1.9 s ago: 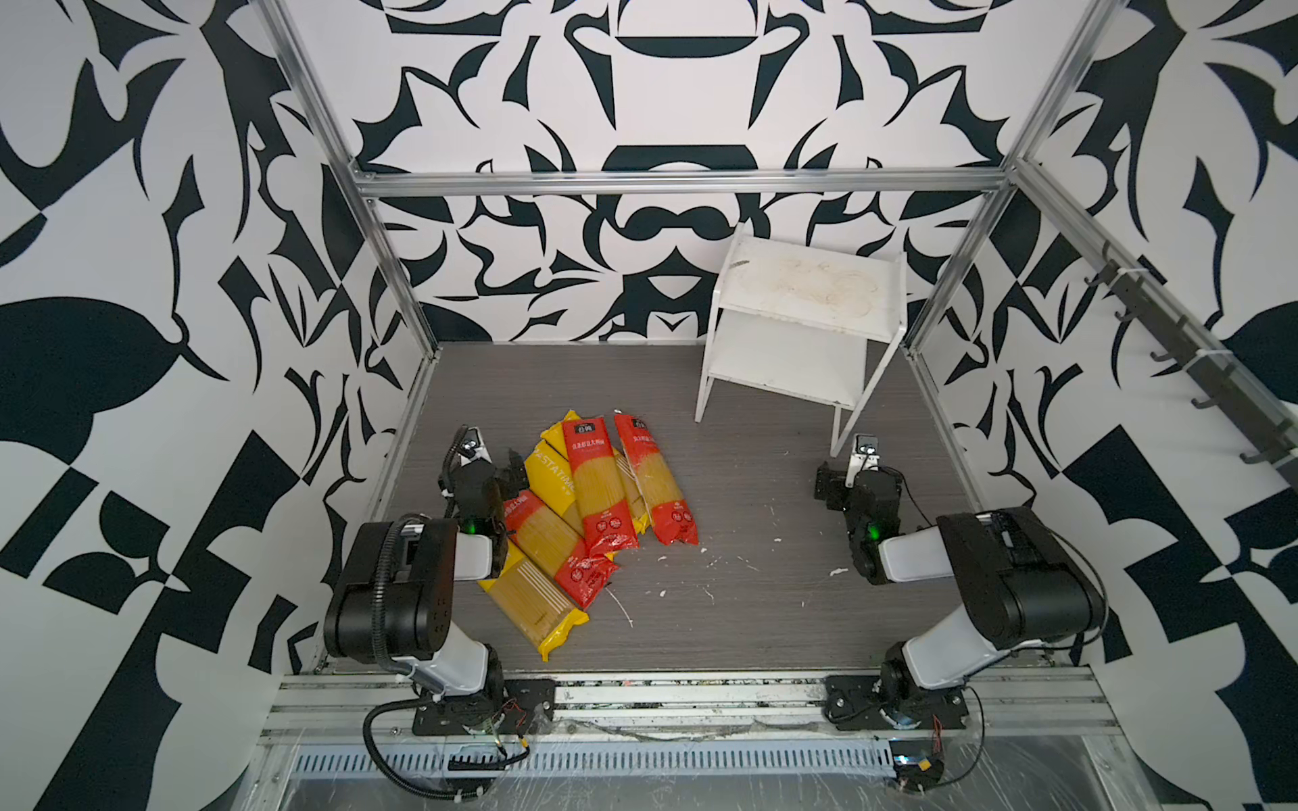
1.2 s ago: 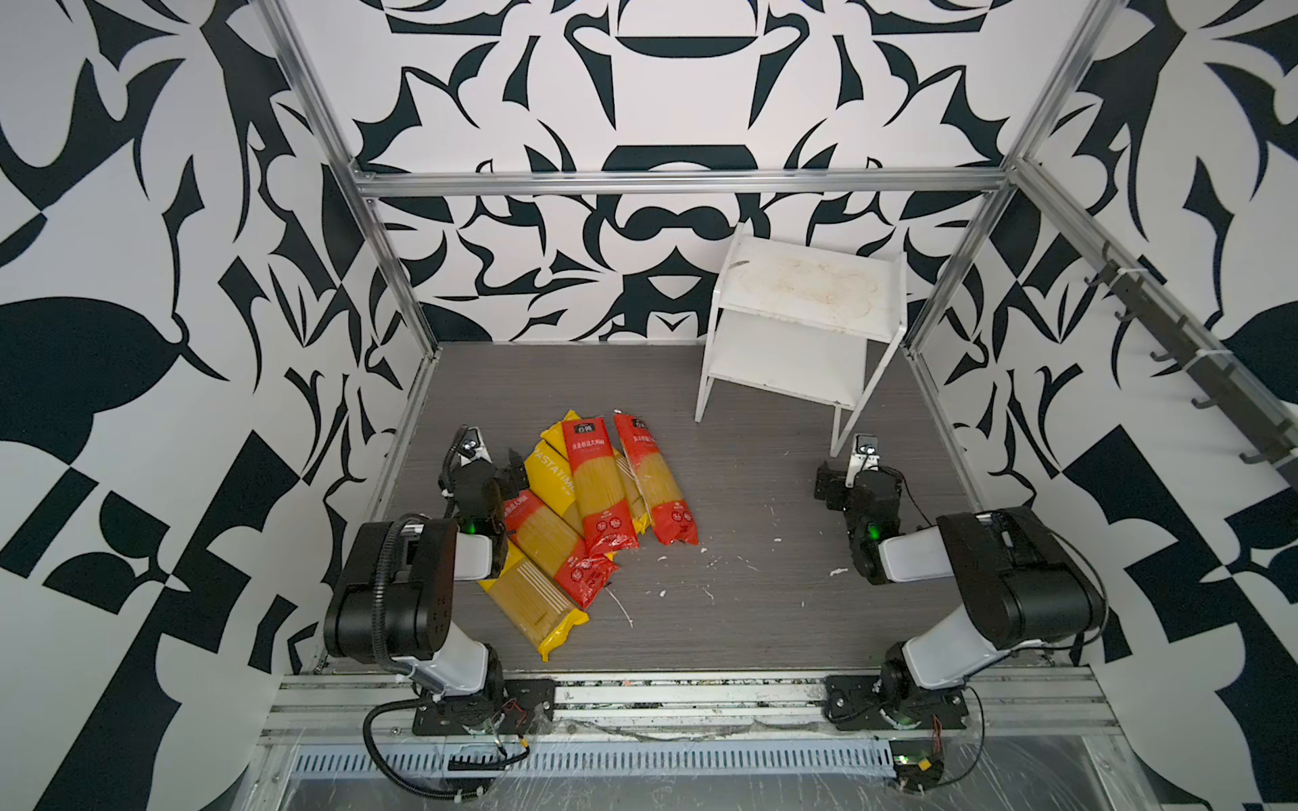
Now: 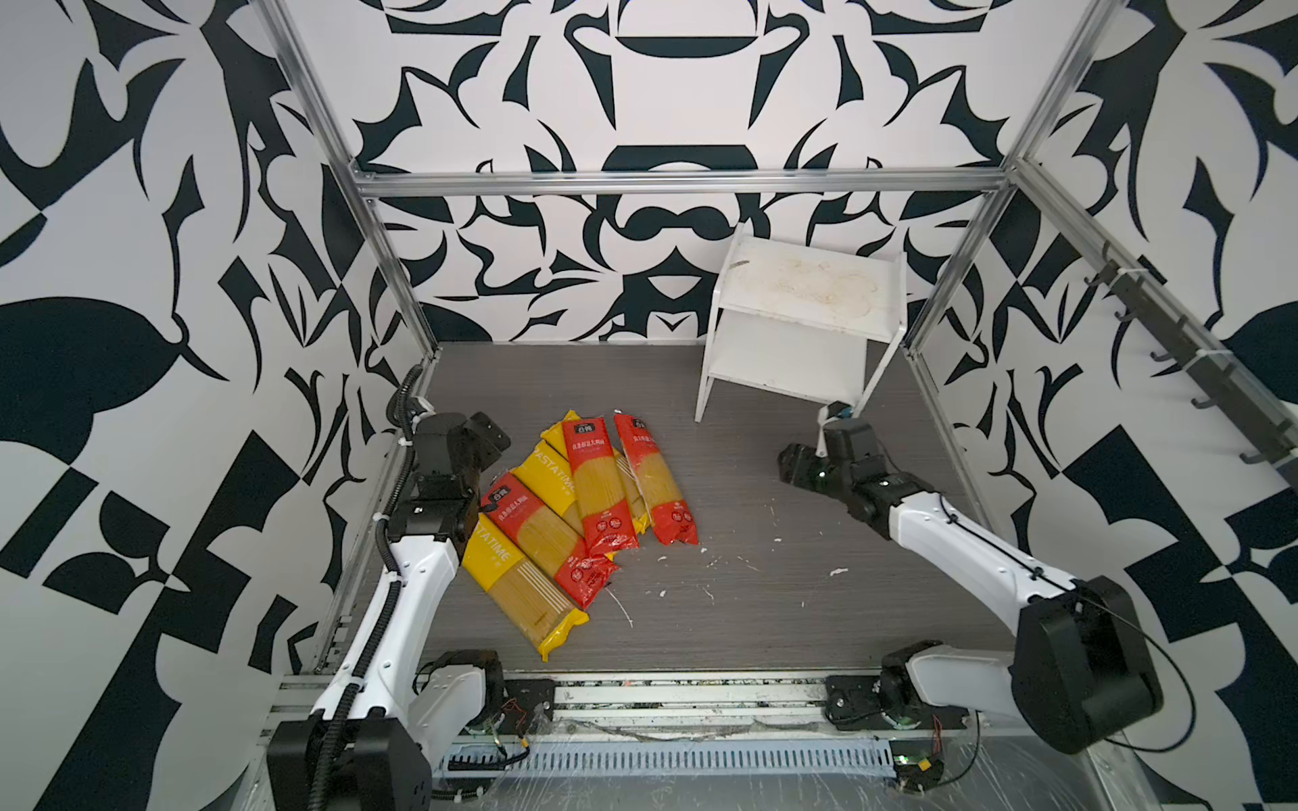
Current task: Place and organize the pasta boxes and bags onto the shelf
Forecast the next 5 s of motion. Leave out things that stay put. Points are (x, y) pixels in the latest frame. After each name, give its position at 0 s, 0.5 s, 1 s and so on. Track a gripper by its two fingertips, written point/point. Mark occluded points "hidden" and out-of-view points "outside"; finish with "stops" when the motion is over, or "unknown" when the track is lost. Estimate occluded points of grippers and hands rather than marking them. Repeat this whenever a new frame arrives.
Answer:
red spaghetti bag: (598, 485) (598, 485) (598, 485) (598, 485) (596, 483) (595, 482) (599, 486) (600, 483) (606, 478) (625, 454) (648, 428)
robot's left gripper: (449, 449)/(489, 418) (559, 483)/(594, 462) (564, 497)/(586, 475) (579, 519)/(593, 502) (586, 517)/(593, 508) (564, 500)/(573, 484) (561, 489)/(570, 455) (582, 492)/(596, 458) (604, 458)/(609, 446) (615, 422)/(618, 413) (655, 392)/(658, 383)
robot's right gripper: (779, 458)/(811, 467) (659, 514)/(695, 504) (612, 505)/(636, 505) (600, 498)/(620, 504) (596, 498)/(607, 505) (597, 499)/(600, 501) (604, 503)/(607, 505) (601, 501)/(604, 503) (612, 500)/(617, 504) (639, 489)/(650, 500) (651, 464)/(654, 472)

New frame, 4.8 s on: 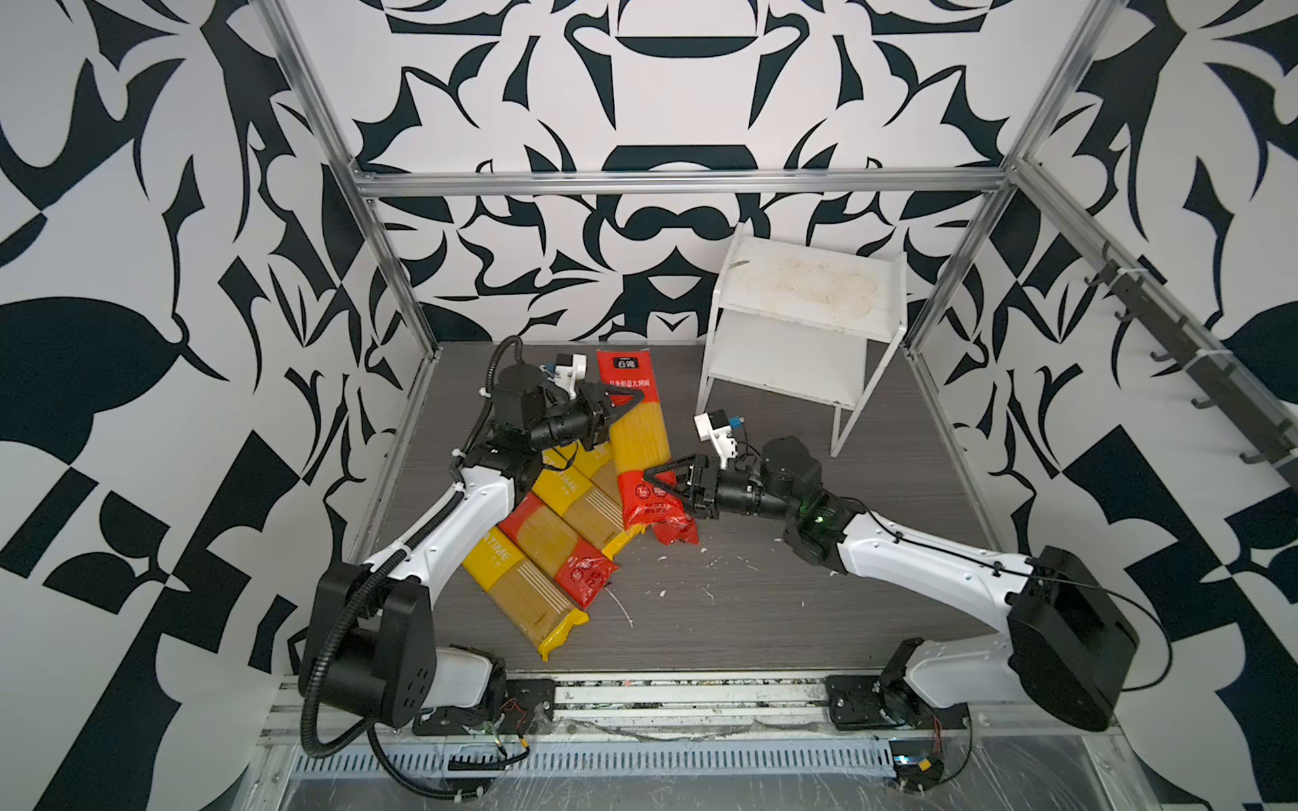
red spaghetti bag: (639, 436) (659, 420) (689, 373) (741, 286) (769, 278) (756, 270) (756, 273) (759, 276) (753, 264) stops
robot's left gripper: (641, 403)/(644, 395) (661, 386)/(665, 371) (649, 372)/(656, 341) (635, 401)/(643, 371) (625, 429)/(638, 400) (625, 432)/(639, 403) (625, 431)/(638, 402) (626, 430)/(640, 402) (629, 432)/(642, 403) (617, 453)/(637, 425) (609, 492)/(638, 465)
robot's right gripper: (644, 476)/(652, 487) (662, 461)/(663, 465) (685, 409)/(687, 414) (729, 316)/(730, 323) (756, 300)/(758, 307) (744, 287)/(745, 294) (749, 285)/(753, 309) (763, 309)/(767, 325) (748, 301)/(749, 305) (750, 331)/(758, 351) (672, 499)/(695, 507)

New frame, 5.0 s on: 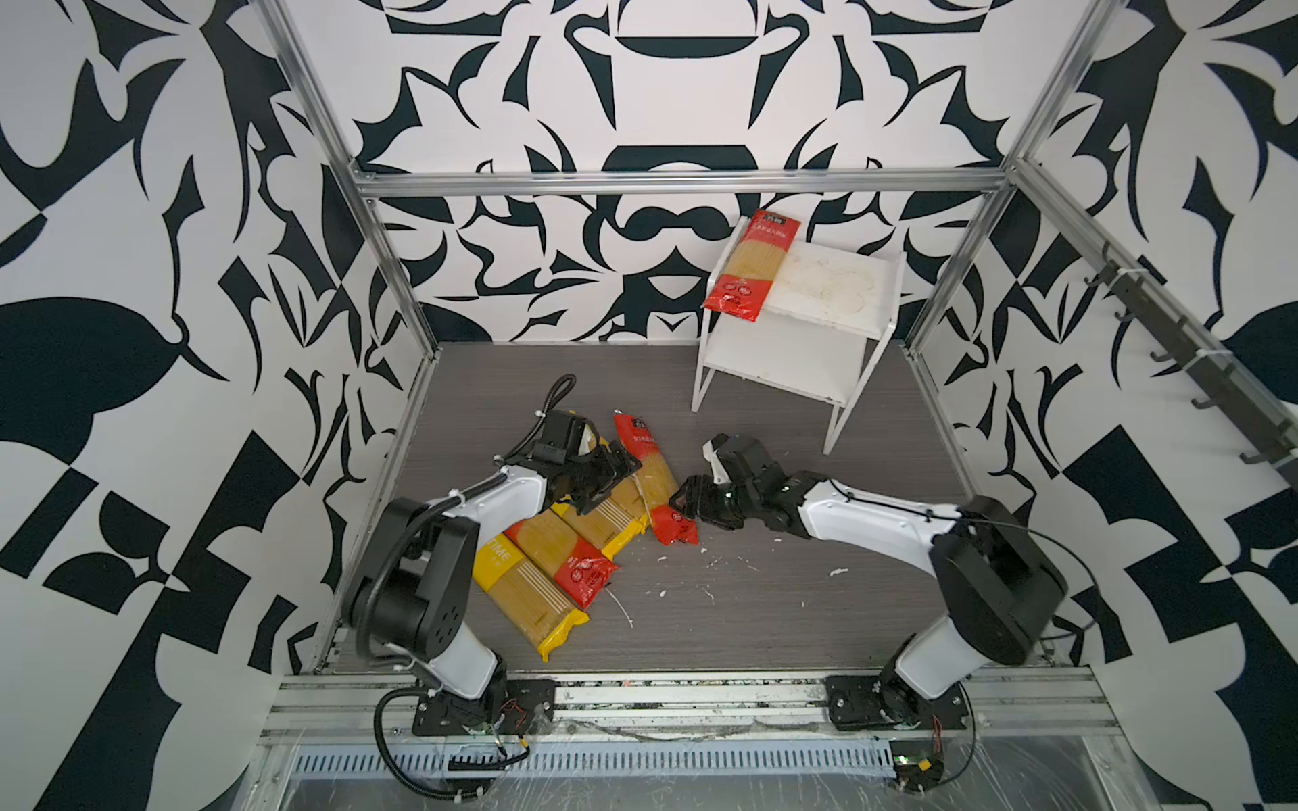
red spaghetti bag: (655, 478) (655, 474) (657, 475) (658, 476) (661, 472) (665, 469) (694, 446) (706, 444) (706, 440) (714, 412) (788, 316)
robot's left gripper: (611, 492)/(640, 464) (624, 467)/(650, 445) (617, 445)/(649, 426) (637, 448)/(667, 435) (658, 458)/(669, 454) (665, 451)/(674, 447) (697, 414)/(703, 408) (710, 412)/(716, 405) (704, 405)/(715, 389) (658, 381)/(668, 361) (645, 391)/(655, 372)
robot's right gripper: (672, 501)/(695, 509) (659, 496)/(682, 503) (657, 500)/(678, 507) (656, 501)/(676, 508) (654, 502)/(674, 510) (691, 494)/(710, 500) (708, 471)/(718, 482) (704, 467)/(707, 472) (706, 464)/(707, 468) (713, 436)/(715, 439) (765, 334)/(766, 339)

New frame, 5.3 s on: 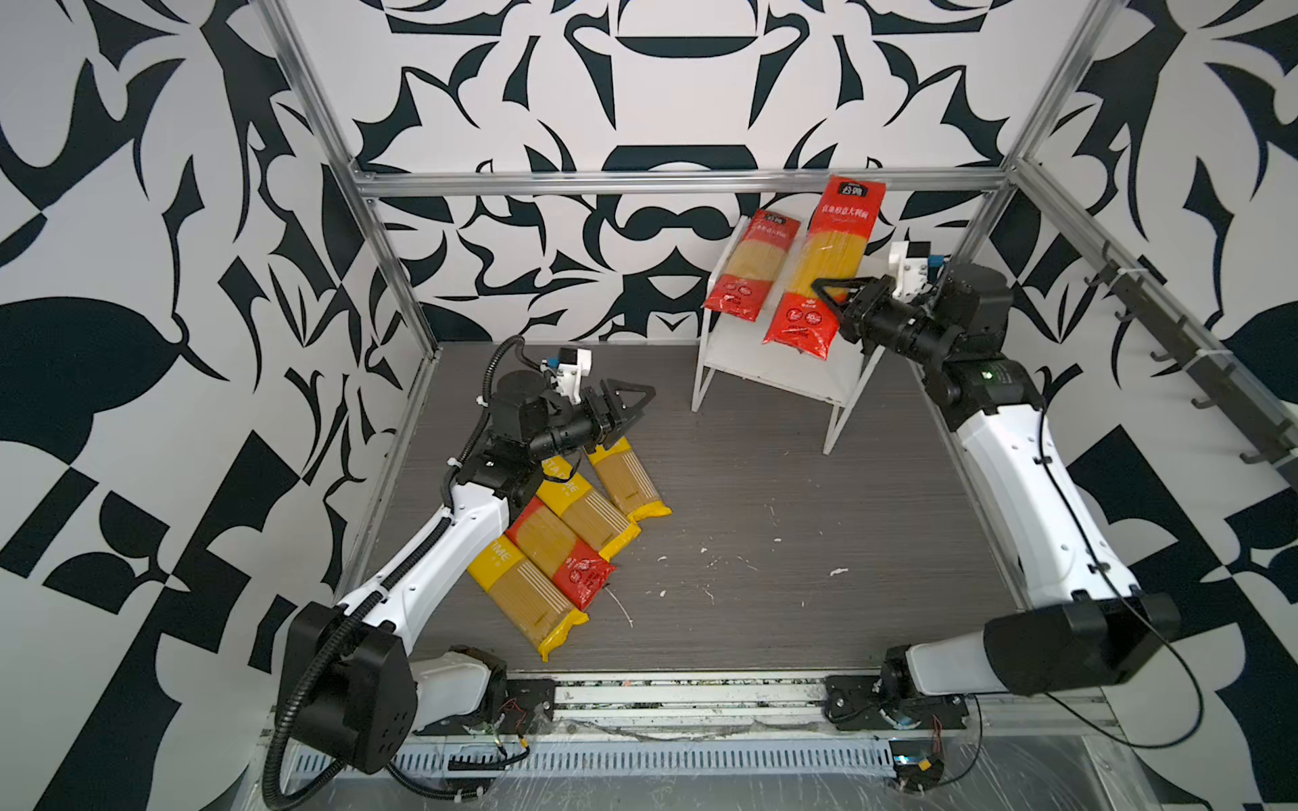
red spaghetti bag: (827, 266) (812, 271) (804, 278) stops
robot's left gripper: (642, 411)/(654, 391) (640, 421)/(653, 402) (641, 428)/(654, 408) (641, 427)/(654, 408) (641, 429)/(654, 410) (638, 434)/(652, 415) (577, 464)/(602, 443) (510, 523)/(537, 495) (515, 559)/(536, 534) (523, 557)/(535, 540) (531, 553)/(538, 543)
robot's right gripper: (811, 287)/(813, 294) (795, 290)/(797, 297) (798, 270)/(810, 296) (824, 273)/(847, 298) (812, 282)/(833, 305) (808, 272)/(831, 295) (706, 366)/(735, 370) (593, 514)/(615, 507) (565, 548)/(585, 542) (556, 552)/(576, 545) (552, 550)/(569, 548)

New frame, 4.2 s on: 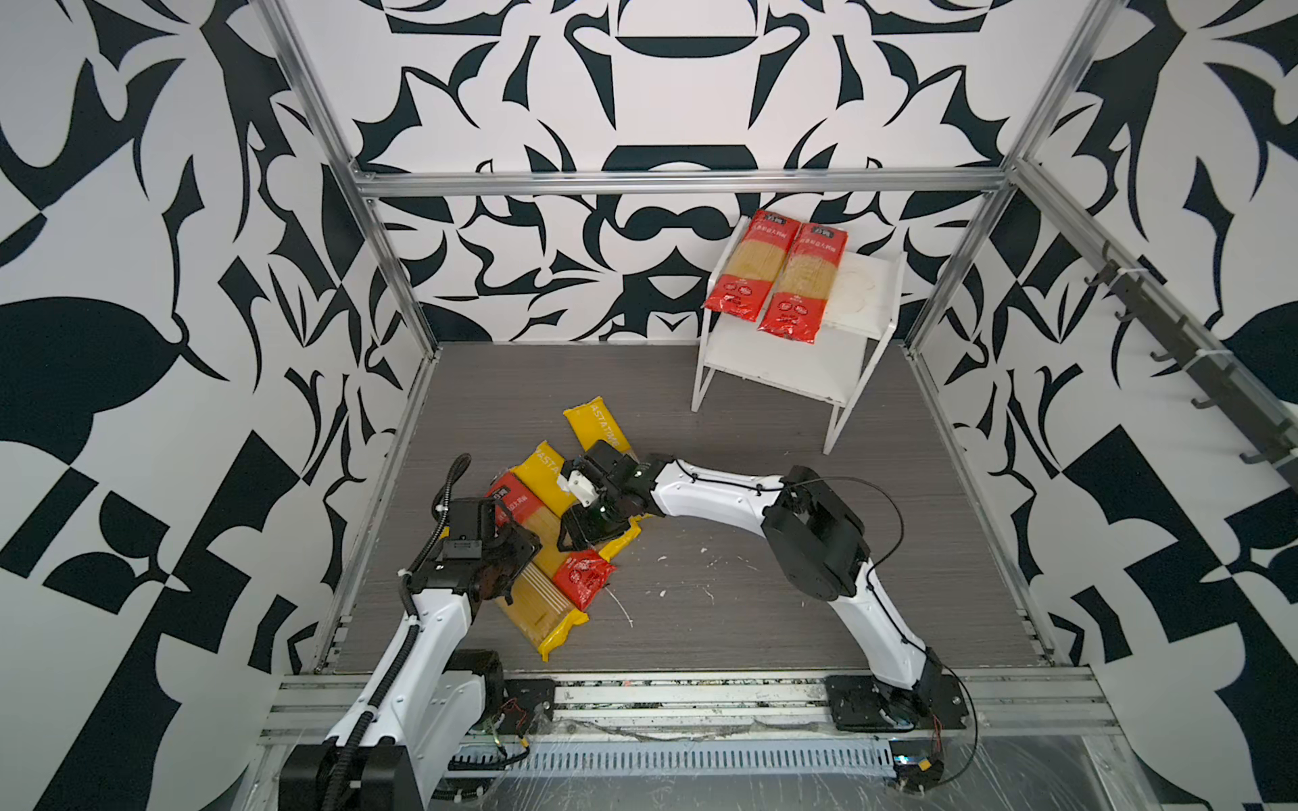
red spaghetti bag: (550, 541) (550, 540) (550, 539) (558, 531) (598, 478) (598, 468) (597, 464) (596, 460) (602, 450) (619, 432) (630, 417)
robot's left gripper: (518, 561)/(536, 538) (529, 555)/(538, 543) (532, 551)/(539, 541) (521, 521)/(533, 503) (517, 483)/(536, 453) (549, 490)/(553, 452) (576, 454)/(580, 426) (586, 443)/(587, 431) (590, 428)/(590, 420) (615, 408)/(616, 401) (625, 395)/(627, 385)
robot's right gripper: (560, 547)/(583, 539) (555, 552)/(572, 547) (553, 550)/(565, 549) (567, 540)/(569, 540) (599, 487)/(600, 488) (594, 475)/(594, 476) (588, 460)/(588, 461) (598, 474)/(599, 476) (617, 469)/(631, 476) (622, 473)/(637, 479) (634, 465)/(638, 467)

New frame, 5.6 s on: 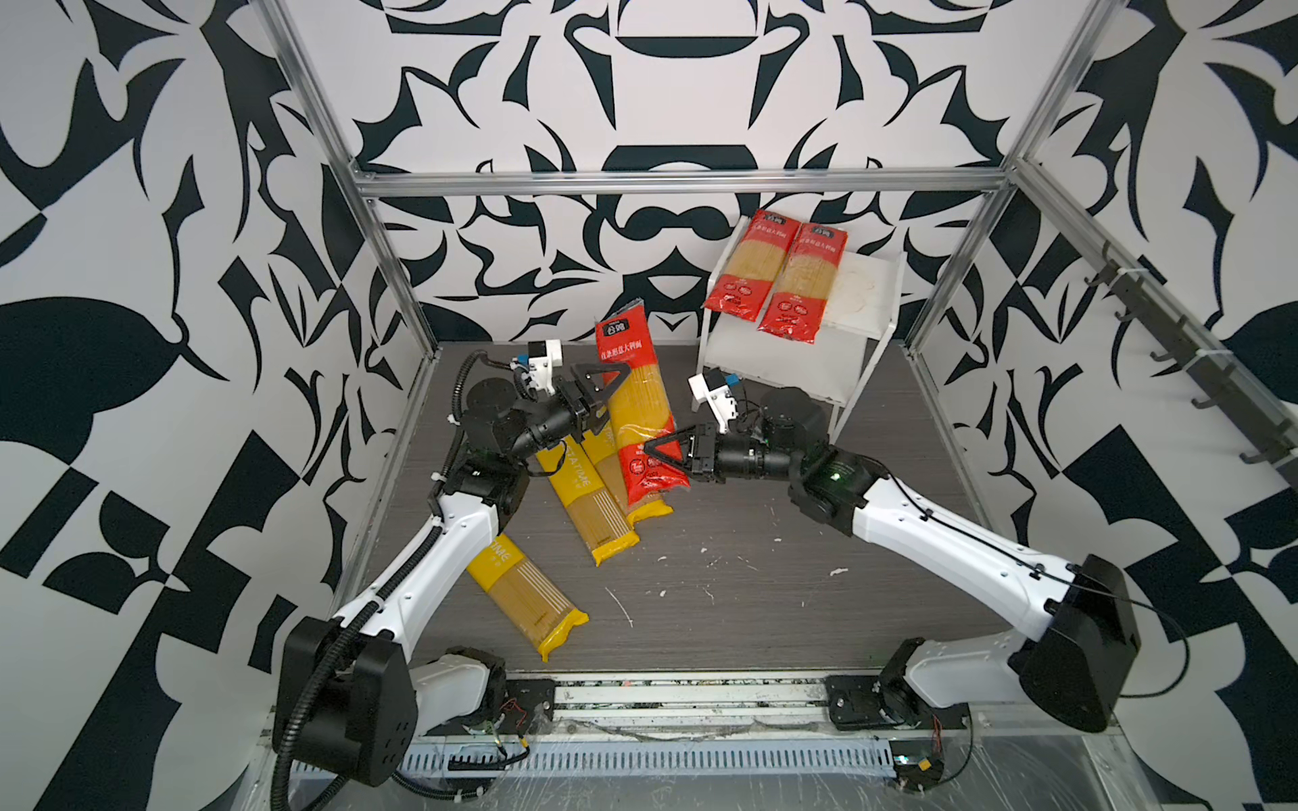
red spaghetti bag: (639, 401) (685, 339) (820, 224) (901, 246) (870, 278) stops
robot's left gripper: (626, 390)/(629, 369) (621, 382)/(623, 361) (614, 405)/(620, 384) (609, 428)/(620, 408) (610, 428)/(620, 408) (610, 429)/(620, 408) (609, 443)/(622, 423) (616, 449)/(631, 429) (616, 450)/(632, 431) (604, 462)/(624, 443) (550, 496)/(581, 474)
robot's right gripper: (648, 447)/(650, 449) (682, 388)/(684, 391) (814, 264)/(815, 269) (876, 271)/(876, 278) (859, 296)/(860, 302) (877, 282)/(881, 306) (879, 284)/(890, 304) (841, 283)/(857, 299) (901, 283)/(917, 300) (828, 298)/(844, 309) (643, 432)/(658, 428)

